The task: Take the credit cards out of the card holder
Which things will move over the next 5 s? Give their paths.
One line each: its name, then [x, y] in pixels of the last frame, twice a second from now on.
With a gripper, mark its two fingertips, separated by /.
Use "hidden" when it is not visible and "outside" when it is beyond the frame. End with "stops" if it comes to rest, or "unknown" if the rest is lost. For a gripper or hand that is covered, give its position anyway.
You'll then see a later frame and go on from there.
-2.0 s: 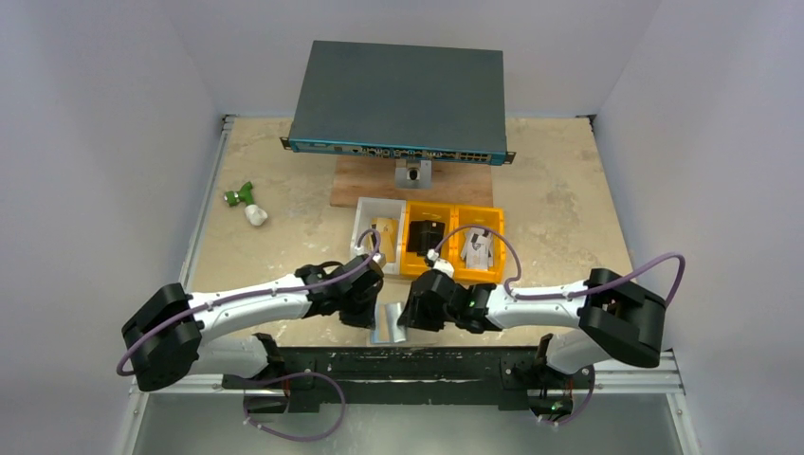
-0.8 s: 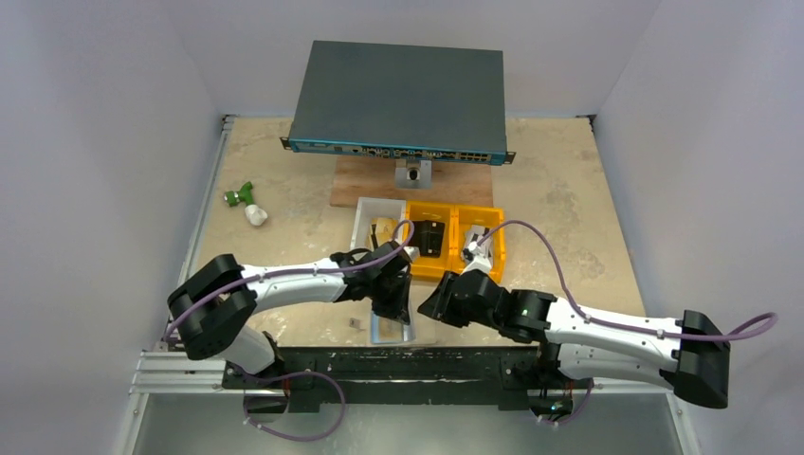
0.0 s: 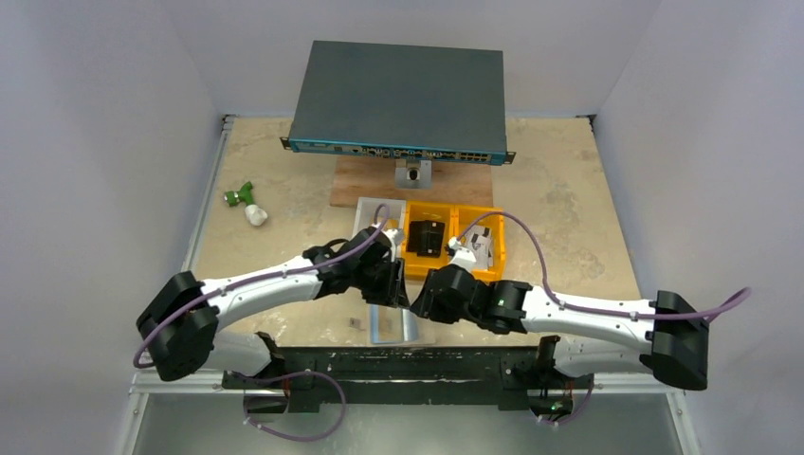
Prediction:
gold credit card: [391, 327] [391, 327] [391, 327] [391, 327] [394, 329] [397, 327] [398, 326] [399, 326] [403, 329] [410, 331] [413, 331]
robot's left gripper: [399, 305]/[408, 306] [350, 314]/[358, 312] [348, 312]/[355, 310] [354, 316]/[359, 315] [361, 320]/[365, 319] [368, 325]/[371, 325] [380, 326]/[382, 326] [384, 327]/[386, 327] [393, 325]/[395, 325] [403, 327]/[405, 327] [401, 326]/[403, 326]
robot's right gripper: [412, 308]/[421, 310] [378, 316]/[397, 315] [377, 321]/[398, 318] [382, 322]/[388, 321] [387, 325]/[387, 325] [392, 322]/[392, 322] [394, 322]/[394, 322] [396, 321]/[396, 321] [393, 319]/[402, 322] [406, 312]/[418, 317] [417, 315]/[419, 316]

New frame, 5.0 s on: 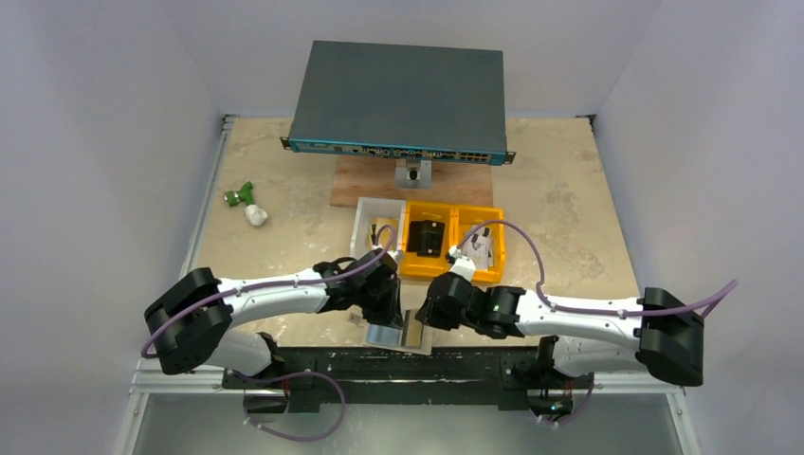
gold credit card: [413, 331] [414, 331] [412, 331] [408, 332] [406, 332] [404, 331] [398, 327] [391, 323] [386, 315] [389, 298] [394, 294]
robot's left gripper: [401, 326]/[403, 326] [400, 326]/[403, 326] [400, 327]/[405, 327] [391, 325]/[396, 325] [391, 331]/[395, 331] [392, 333]/[392, 333] [387, 327]/[387, 327] [379, 322]/[379, 322] [375, 315]/[375, 315] [378, 297]/[378, 297] [382, 294]/[382, 294]
robot's right gripper: [417, 315]/[418, 316] [424, 324]/[424, 324] [419, 328]/[419, 328] [417, 328]/[417, 328] [414, 329]/[414, 329] [414, 329]/[414, 329] [414, 329]/[414, 329] [414, 328]/[414, 328] [398, 311]/[413, 314] [393, 294]/[409, 302] [394, 285]/[398, 291]

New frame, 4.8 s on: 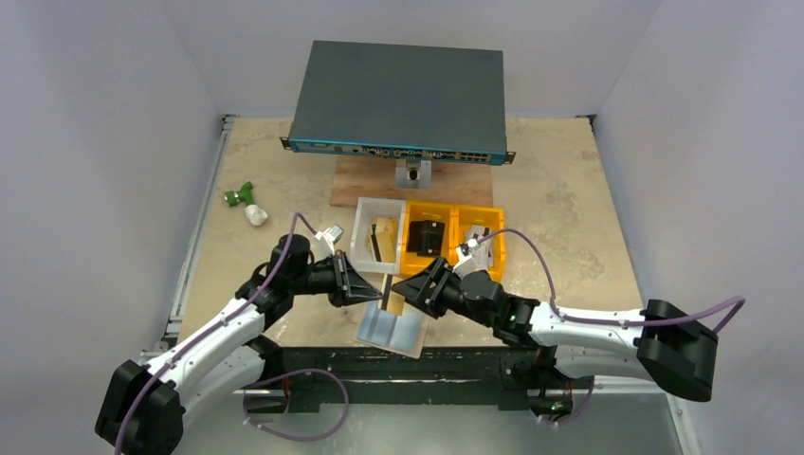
gold credit card: [393, 295] [394, 290] [390, 290] [385, 285] [382, 253] [384, 243] stops
robot's left gripper: [381, 294]/[381, 294] [383, 295]/[383, 294] [383, 296]/[385, 293] [383, 293]/[383, 293] [380, 257]/[380, 257] [382, 242]/[382, 242] [377, 246]/[382, 242] [357, 259]/[362, 257] [334, 286]/[340, 283] [333, 295]/[338, 293] [334, 303]/[339, 301]
robot's right gripper: [394, 287]/[402, 296] [395, 286]/[395, 286] [386, 287]/[386, 287] [380, 278]/[390, 295] [412, 271]/[430, 286] [422, 277]/[444, 289] [416, 282]/[441, 293] [383, 298]/[409, 301] [364, 319]/[390, 317] [367, 323]/[387, 320] [370, 324]/[387, 321]

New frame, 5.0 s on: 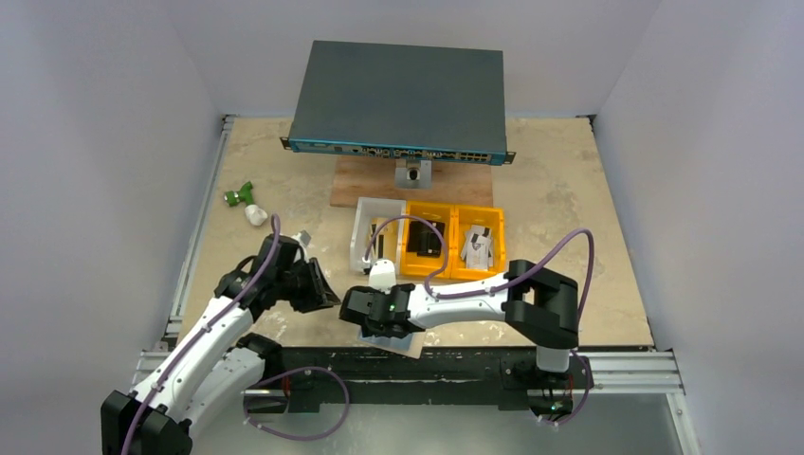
robot's left gripper: [334, 303]/[339, 301] [338, 310]/[343, 308] [353, 320]/[357, 318] [364, 329]/[369, 327] [367, 325]/[371, 324] [376, 321]/[377, 320] [389, 321]/[390, 321] [404, 329]/[404, 329] [408, 332]/[410, 332] [409, 329]/[412, 329] [396, 320]/[399, 320]
robot's right gripper: [371, 324]/[386, 321] [385, 320]/[386, 320] [386, 319]/[386, 319] [386, 320]/[386, 320] [390, 321]/[390, 321] [390, 319]/[393, 319] [400, 321]/[406, 322] [410, 314]/[419, 315] [413, 315]/[423, 316] [415, 317]/[423, 318] [404, 315]/[412, 315]

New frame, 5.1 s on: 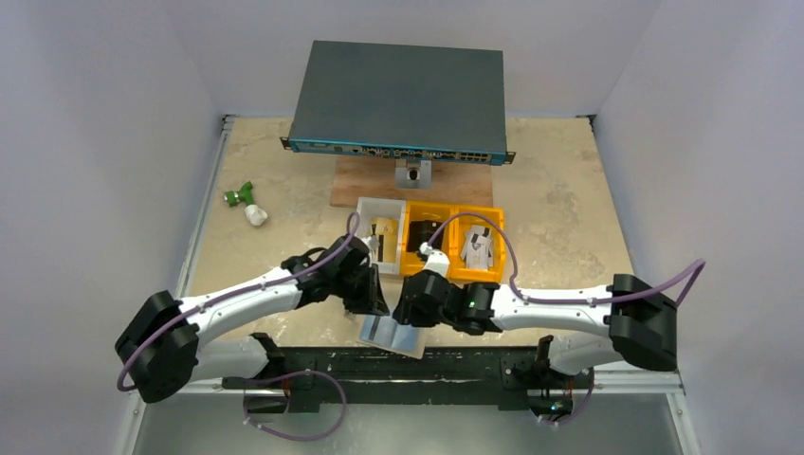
light blue card holder: [393, 331] [392, 329] [389, 327] [388, 318] stops
silver credit card: [381, 326] [378, 324] [376, 323] [374, 318] [376, 317] [378, 317] [379, 316] [379, 315] [385, 313] [394, 308] [399, 302]
robot's left gripper: [385, 313]/[388, 312] [364, 317]/[367, 316] [362, 323]/[364, 323] [363, 321]/[365, 320] [366, 320]/[366, 320] [369, 319]/[369, 319] [368, 319]/[368, 319] [367, 319]/[367, 319] [366, 318]/[366, 318] [364, 318]/[364, 318] [368, 308]/[371, 307]
robot's right gripper: [395, 314]/[404, 315] [377, 321]/[393, 321] [384, 319]/[389, 318] [380, 311]/[384, 310] [378, 315]/[385, 314] [380, 317]/[387, 317] [387, 325]/[391, 327] [389, 326]/[389, 326] [395, 322]/[395, 322] [402, 317]/[402, 317] [406, 312]/[406, 312]

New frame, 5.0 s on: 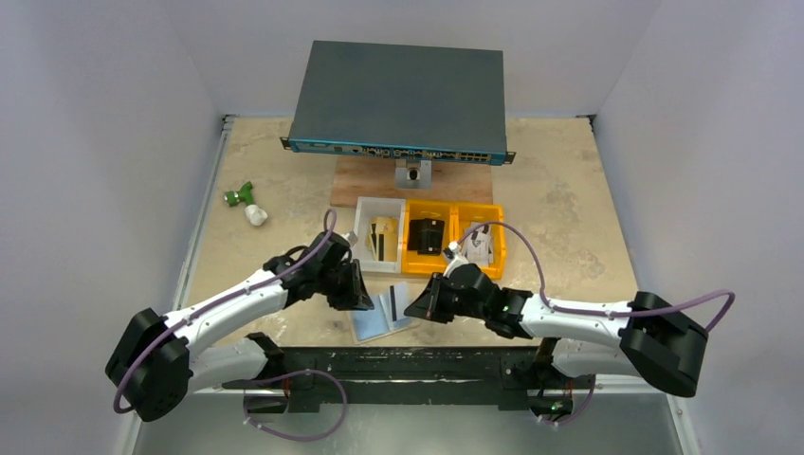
silver credit card: [400, 302] [426, 272] [458, 255] [479, 245] stops
robot's left gripper: [368, 307]/[372, 306] [359, 307]/[374, 304] [353, 309]/[370, 306] [351, 311]/[367, 308] [350, 311]/[367, 308] [335, 311]/[353, 305] [329, 320]/[340, 315] [337, 322]/[339, 321] [338, 323]/[338, 323] [338, 322]/[338, 322] [338, 310]/[338, 310]
robot's right gripper: [406, 311]/[406, 311] [430, 284]/[430, 284] [485, 259]/[485, 259] [478, 249]/[478, 249] [474, 243]/[484, 247] [428, 272]/[444, 272] [364, 317]/[386, 310] [353, 328]/[379, 318] [358, 327]/[374, 320] [365, 324]/[365, 323] [361, 322]/[371, 319]

